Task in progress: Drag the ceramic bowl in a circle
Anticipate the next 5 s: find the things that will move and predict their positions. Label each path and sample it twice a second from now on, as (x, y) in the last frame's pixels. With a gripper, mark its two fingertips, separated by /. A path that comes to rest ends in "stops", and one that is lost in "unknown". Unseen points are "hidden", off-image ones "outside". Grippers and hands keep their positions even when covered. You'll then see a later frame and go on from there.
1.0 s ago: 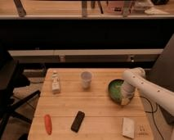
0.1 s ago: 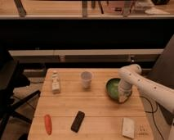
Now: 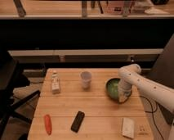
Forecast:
green ceramic bowl: (119, 91) (114, 92) (110, 93) (106, 94) (106, 93) (105, 92) (108, 93) (110, 94) (112, 94) (108, 95) (108, 95)
robot's right gripper: (120, 99)/(120, 98) (115, 99)/(115, 98) (111, 100)/(111, 99) (108, 101)/(107, 100) (109, 98)/(109, 98) (107, 98)/(107, 97) (112, 98)/(112, 97) (112, 99)/(112, 98) (114, 99)/(114, 98) (110, 99)/(109, 98) (113, 98)/(113, 97)

